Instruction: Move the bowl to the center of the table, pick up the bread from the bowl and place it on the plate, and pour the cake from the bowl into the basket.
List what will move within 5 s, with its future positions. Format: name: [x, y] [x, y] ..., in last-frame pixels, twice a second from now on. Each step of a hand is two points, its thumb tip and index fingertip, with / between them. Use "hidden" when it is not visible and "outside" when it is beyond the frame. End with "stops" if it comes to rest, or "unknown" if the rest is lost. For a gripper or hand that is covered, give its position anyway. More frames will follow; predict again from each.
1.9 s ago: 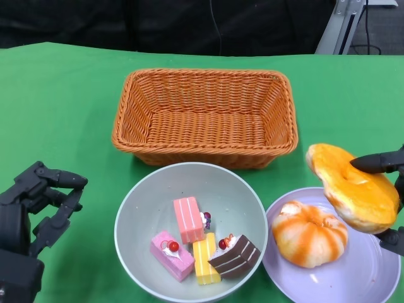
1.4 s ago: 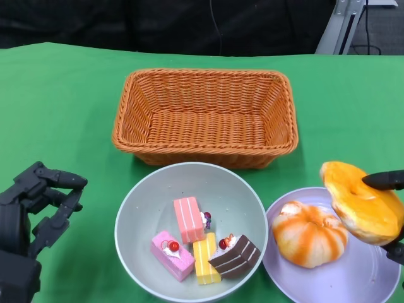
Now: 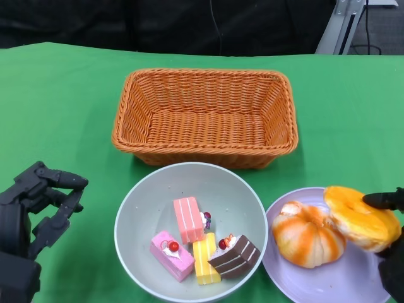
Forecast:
orange glazed ring bread: [362, 218] [357, 228] [354, 229] [350, 231] [350, 247] [351, 263] [353, 259] stops
left robot hand: [80, 191]/[86, 182] [81, 191]/[87, 182] [81, 191]/[86, 182] [80, 191]/[85, 182] [79, 192]/[84, 183] [77, 193]/[83, 184] [76, 193]/[82, 184] [76, 193]/[82, 184] [82, 225]/[95, 191] [88, 257]/[108, 197] [96, 279]/[122, 212]
right robot hand: [376, 251]/[365, 199] [370, 254]/[359, 208] [368, 255]/[357, 208] [365, 258]/[357, 208] [365, 266]/[360, 206] [365, 275]/[364, 205] [362, 266]/[360, 199] [345, 229]/[346, 162] [337, 220]/[334, 176] [330, 212]/[323, 190] [325, 207]/[316, 199]

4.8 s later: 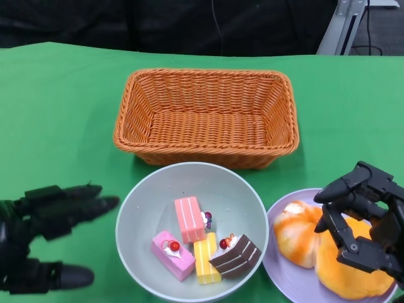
pale gray-green bowl: [191, 232] [191, 232] [191, 232] [191, 232] [191, 232] [191, 232] [188, 228] [181, 212] [180, 216] [173, 237] [176, 206]
pink cake slice with cherry: [172, 256] [172, 256] [172, 256] [172, 256] [172, 256] [172, 256] [174, 249] [176, 234] [172, 239] [158, 263] [165, 234]
salmon striped cake slice: [190, 220] [190, 220] [190, 220] [190, 220] [190, 220] [190, 220] [189, 216] [184, 199] [181, 204] [172, 228] [176, 196]
yellow striped cake slice: [206, 259] [206, 259] [206, 259] [206, 259] [206, 259] [206, 259] [206, 252] [208, 231] [205, 237] [193, 265] [202, 232]
chocolate cake slice: [235, 256] [235, 256] [235, 256] [235, 256] [235, 256] [235, 256] [232, 249] [226, 223] [227, 230] [223, 254] [232, 218]
left robot hand: [91, 276]/[116, 201] [104, 282]/[132, 228] [116, 287]/[147, 254] [129, 293]/[162, 280] [130, 299]/[166, 282] [136, 302]/[170, 284] [148, 299]/[178, 275] [158, 285]/[181, 265] [154, 288]/[169, 278] [136, 302]/[153, 293] [146, 283]/[160, 266]
right robot hand: [326, 206]/[316, 199] [323, 208]/[315, 200] [321, 209]/[313, 202] [318, 211]/[312, 203] [317, 211]/[312, 204] [317, 211]/[312, 204] [317, 212]/[312, 205] [316, 214]/[311, 205] [315, 215]/[310, 206] [314, 215]/[309, 206] [310, 217]/[306, 208]

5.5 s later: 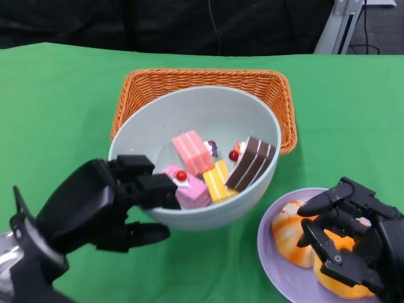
pale gray-green bowl: [195, 158] [210, 109] [231, 94] [252, 79] [273, 66] [295, 60] [289, 55] [283, 50] [272, 44] [261, 40] [248, 39]
pink cake slice with cherry: [187, 189] [203, 138] hidden hidden hidden hidden hidden hidden hidden hidden hidden
salmon striped cake slice: [194, 153] [207, 110] [226, 97] [246, 83] [261, 73] hidden hidden hidden hidden hidden hidden
yellow striped cake slice: [219, 184] [235, 133] hidden hidden hidden hidden hidden hidden hidden hidden hidden
chocolate cake slice: [251, 164] [264, 105] [274, 91] [284, 77] [292, 66] hidden hidden hidden hidden hidden hidden
left robot hand: [167, 232]/[179, 209] [191, 180]/[199, 146] [216, 159]/[223, 121] [241, 138]/[247, 96] [266, 120]/[269, 74] [287, 111]/[282, 59] [283, 93]/[268, 45] [280, 76]/[255, 31] [268, 58]/[234, 21] [254, 48]/[216, 19] [237, 38]/[201, 21]
right robot hand: [304, 221]/[299, 212] [291, 234]/[286, 225] [287, 237]/[282, 229] [284, 241]/[278, 233] [281, 244]/[275, 237] stops

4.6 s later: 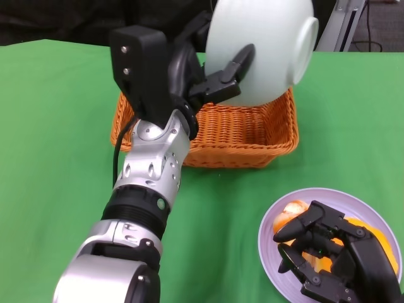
pale gray-green bowl: [259, 39] [246, 39] [246, 39] [246, 52] [240, 59] [238, 63] [251, 51] [264, 31] [251, 33] [224, 37] [191, 49]
yellow striped cake slice: hidden hidden [223, 117] [227, 139] stops
chocolate cake slice: hidden hidden [196, 105] [208, 109] [208, 109] hidden [208, 109] stops
left robot hand: [252, 46]/[213, 19] [234, 37]/[198, 22] [233, 36]/[197, 22] [232, 49]/[197, 36] [222, 51]/[189, 46] [214, 50]/[184, 55] [231, 46]/[198, 41] [251, 47]/[215, 11] [240, 73]/[216, 24] [217, 96]/[207, 49] [174, 118]/[181, 87]
right robot hand: [280, 246]/[275, 239] [280, 246]/[275, 239] [280, 246]/[275, 239] [281, 246]/[276, 239] [281, 246]/[276, 239] [280, 246]/[275, 239] [280, 246]/[275, 239] [280, 247]/[275, 239] [282, 244]/[277, 237] [282, 239]/[278, 231] [281, 237]/[278, 229]

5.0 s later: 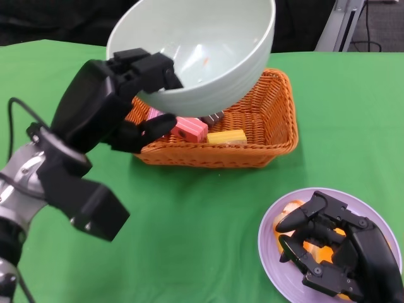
pale gray-green bowl: [191, 49] [168, 118] [152, 189] [153, 225] [155, 231] [162, 229] [166, 219] [163, 216] stops
left robot hand: [174, 118]/[181, 87] [143, 193]/[154, 173] [123, 263]/[136, 247] [124, 299]/[137, 286] [127, 301]/[141, 287] [131, 297]/[148, 289] [136, 288]/[158, 279] [132, 293]/[170, 259] [135, 297]/[184, 238] [153, 281]/[189, 246] [171, 266]/[193, 253]
right robot hand: [281, 237]/[278, 229] [282, 237]/[278, 229] [282, 239]/[278, 232] [286, 243]/[281, 236] [287, 247]/[282, 238] [289, 249]/[282, 242] [289, 250]/[281, 242] [289, 250]/[281, 242] [286, 250]/[279, 242] [279, 252]/[273, 243] [272, 253]/[268, 244]

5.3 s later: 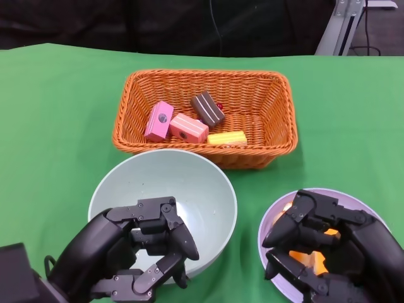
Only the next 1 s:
left robot hand: [182, 256]/[196, 258] [181, 261]/[193, 262] [179, 264]/[191, 266]

